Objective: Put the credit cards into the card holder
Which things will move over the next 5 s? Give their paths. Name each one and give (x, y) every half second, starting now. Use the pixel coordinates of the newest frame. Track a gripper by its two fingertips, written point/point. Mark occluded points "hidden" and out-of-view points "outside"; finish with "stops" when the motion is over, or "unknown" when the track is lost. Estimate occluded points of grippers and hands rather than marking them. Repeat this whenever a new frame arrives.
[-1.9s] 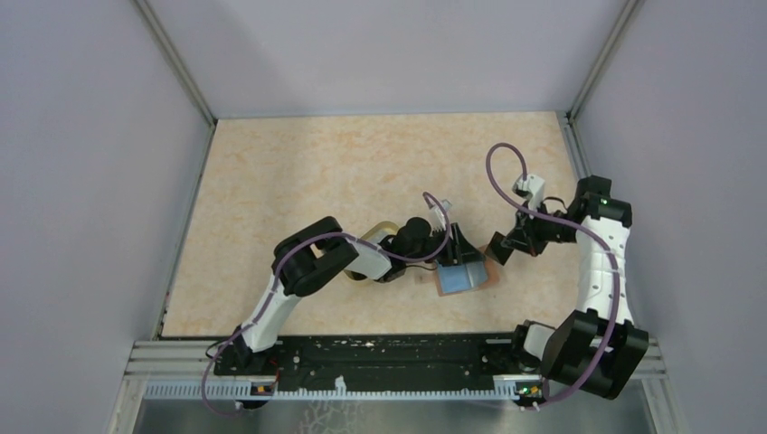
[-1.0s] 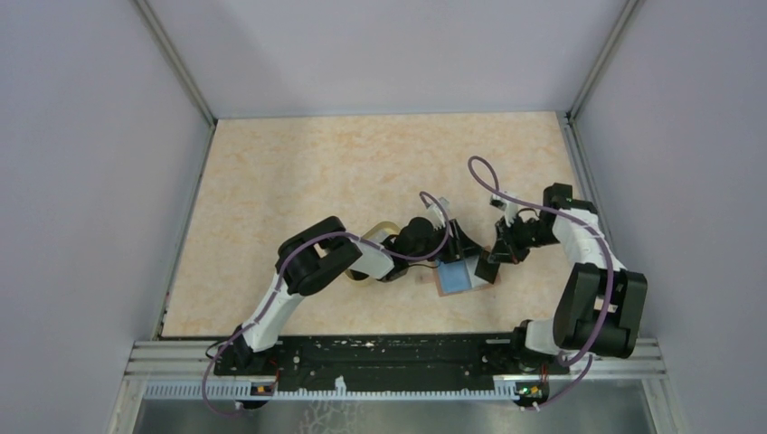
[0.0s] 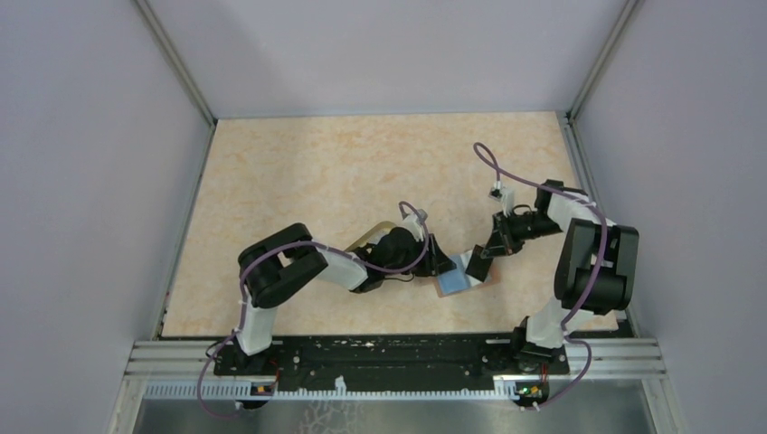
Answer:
black credit card: (478, 264) (476, 266) (474, 269) (473, 272) (471, 274) (468, 274) (467, 273) (463, 274) stops
robot's right gripper: (481, 256)/(481, 256) (478, 258)/(479, 258) (476, 260)/(477, 260) (477, 263)/(477, 262) (473, 265)/(473, 265) (469, 266)/(469, 266) (467, 267)/(467, 267) (462, 267)/(462, 267) stops

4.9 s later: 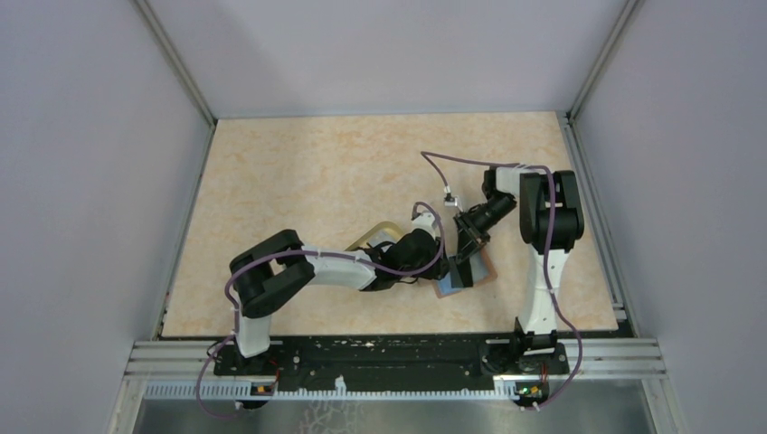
brown card holder with blue sleeves: (464, 272) (463, 273) (463, 273) (460, 272) (458, 271) hidden hidden hidden hidden (450, 269) (448, 271)
robot's left gripper: (438, 263)/(449, 265) (438, 262)/(449, 265) (439, 263)/(450, 266) (458, 265)/(469, 269) (480, 269)/(487, 271) (474, 264)/(481, 265) (471, 260)/(478, 261) (465, 258)/(472, 258) (456, 258)/(467, 259) (457, 254)/(471, 259) (425, 276)/(435, 280)
robot's right gripper: (457, 263)/(457, 263) (456, 264)/(457, 264) (455, 265)/(456, 265) (452, 263)/(453, 263) (451, 263)/(453, 263) (451, 263)/(453, 263) (450, 262)/(452, 262) (450, 254)/(453, 252) (455, 246)/(457, 244) (456, 246)/(457, 245) (458, 265)/(458, 265)

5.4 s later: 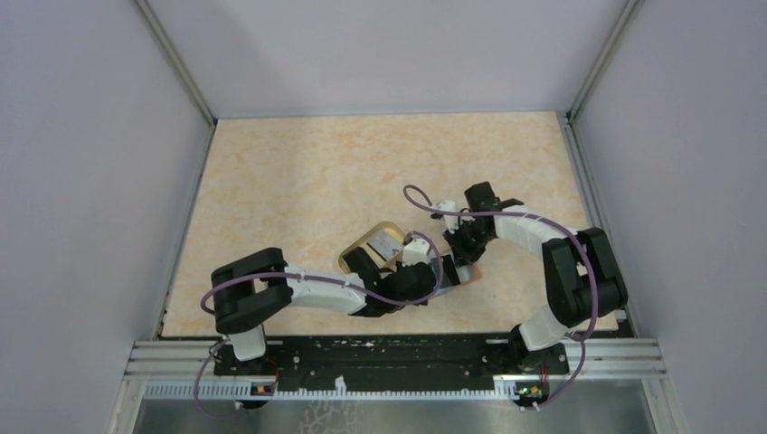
black credit card: (446, 272) (439, 274) (433, 276) (431, 276) (429, 276) (426, 278) (425, 278) (425, 278) (425, 278) (427, 277) (433, 276)
robot's right gripper: (456, 265)/(456, 264) (447, 268)/(447, 268) (447, 270)/(447, 270) (445, 270)/(445, 270) (444, 275)/(444, 274) (440, 278)/(440, 278) stops

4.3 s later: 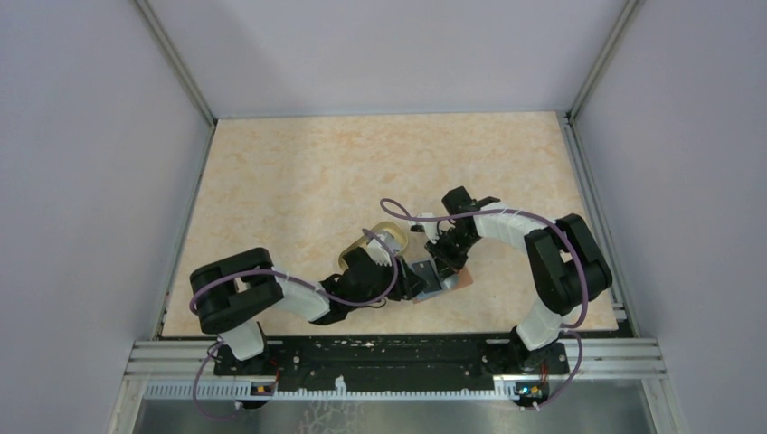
black credit card: (425, 277) (431, 276) (436, 276) (445, 273) stops
robot's left gripper: (419, 281)/(430, 282) (423, 277)/(433, 278) (428, 276)/(438, 277) (443, 269)/(456, 271) (445, 271)/(457, 274) (427, 261)/(439, 268) (361, 257)/(387, 265) (334, 266)/(356, 264) (338, 270)/(358, 263) (341, 274)/(354, 269) (342, 276)/(354, 271)
robot's right gripper: (439, 279)/(439, 279) (438, 281)/(439, 281) (438, 274)/(439, 273) (455, 247)/(456, 246) (453, 250)/(453, 250) (450, 268)/(450, 268) (431, 245)/(433, 236) (366, 249)/(367, 238) (360, 254)/(365, 247) (361, 259)/(367, 253) (360, 266)/(367, 261)

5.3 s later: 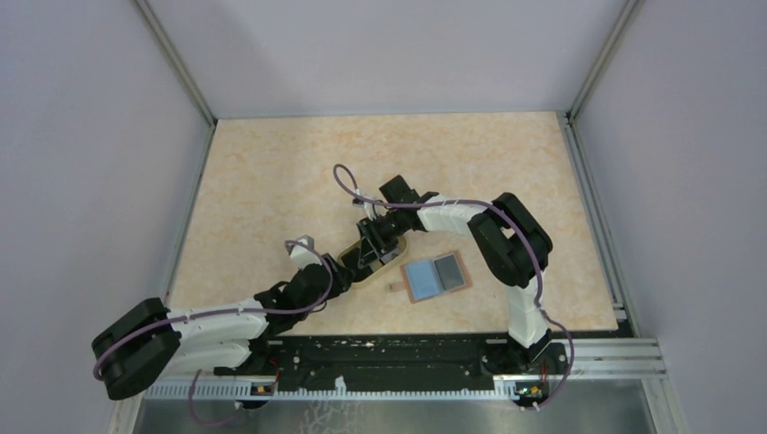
black credit card: (361, 263) (362, 261) (363, 260) (363, 260) (363, 260) (365, 259) (368, 255) (372, 252) (373, 250) (376, 244) (390, 228)
robot's left gripper: (342, 276)/(353, 271) (341, 276)/(352, 272) (342, 276)/(353, 272) (342, 276)/(353, 272) (342, 276)/(353, 272) (342, 276)/(353, 272) (342, 276)/(353, 272) (342, 276)/(353, 272) (343, 276)/(353, 271) (343, 275)/(354, 271) (347, 258)/(363, 258)
robot's right gripper: (358, 267)/(364, 263) (352, 263)/(356, 260) (354, 266)/(359, 263) (354, 275)/(360, 270) (354, 275)/(359, 271) (357, 270)/(362, 266) (361, 264)/(366, 261) (365, 260)/(368, 258) (368, 256)/(369, 256) (373, 251)/(373, 251) (391, 222)/(391, 222)

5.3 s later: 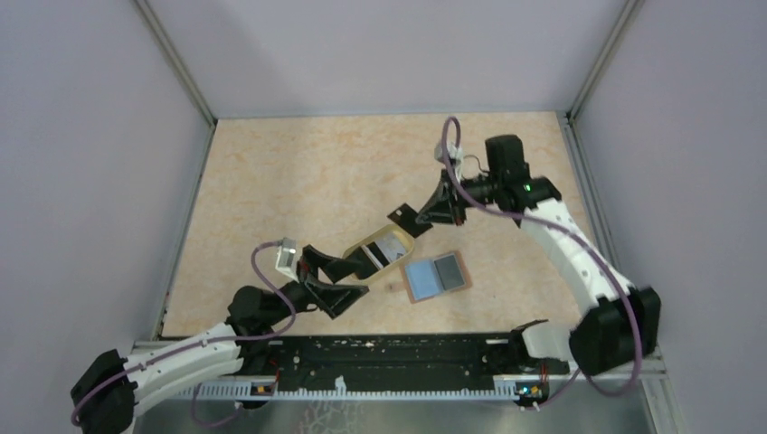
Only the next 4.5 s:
black credit card: (410, 221) (421, 265) (421, 267) (421, 268) (421, 267) (412, 279) (403, 287) (402, 286) (403, 284) (404, 279)
robot's left gripper: (363, 265)/(368, 287) (390, 277)/(391, 317) (407, 266)/(411, 286) (413, 266)/(415, 276) (417, 265)/(417, 265) (399, 280)/(399, 280) (398, 284)/(398, 284) (400, 282)/(400, 282) (395, 282)/(395, 282) (392, 274)/(392, 274)
robot's right gripper: (414, 218)/(414, 218) (428, 261)/(428, 261) (429, 266)/(429, 266) (428, 265)/(428, 264) (428, 263)/(428, 262) (434, 261)/(435, 229) (438, 279)/(436, 248) (441, 282)/(439, 252) (438, 290)/(433, 259) (432, 287)/(427, 261)

